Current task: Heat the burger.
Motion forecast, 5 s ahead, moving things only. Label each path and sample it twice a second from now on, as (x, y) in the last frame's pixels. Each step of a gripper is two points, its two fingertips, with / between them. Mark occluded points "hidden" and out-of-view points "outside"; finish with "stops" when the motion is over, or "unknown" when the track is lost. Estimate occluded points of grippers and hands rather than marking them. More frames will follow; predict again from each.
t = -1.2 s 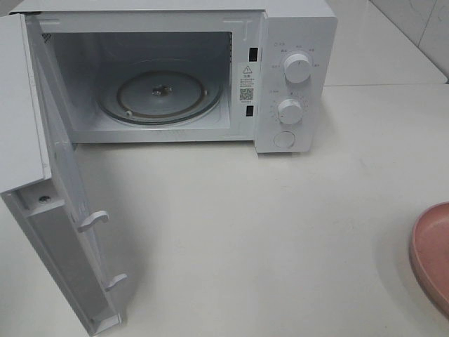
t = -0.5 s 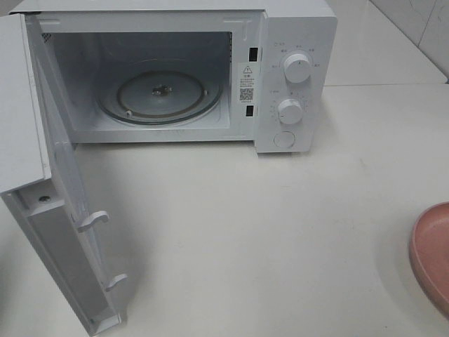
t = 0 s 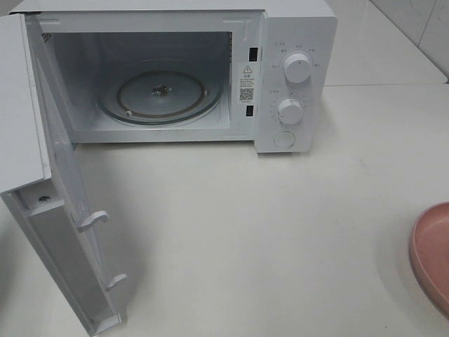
white microwave door: (59, 171) (59, 171) (59, 171) (93, 144) (127, 117) (147, 97) (145, 88) stops
black robot gripper: outside outside outside outside outside (161, 93)/(130, 69) (212, 79)/(177, 57) (232, 84)/(197, 65) (237, 141)/(223, 124) (221, 230)/(217, 202) (123, 247)/(120, 204)

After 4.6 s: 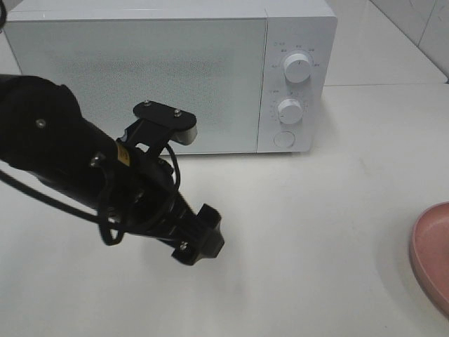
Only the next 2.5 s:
black robot gripper: (217, 249)/(214, 218) (100, 246)/(97, 200) outside outside outside outside

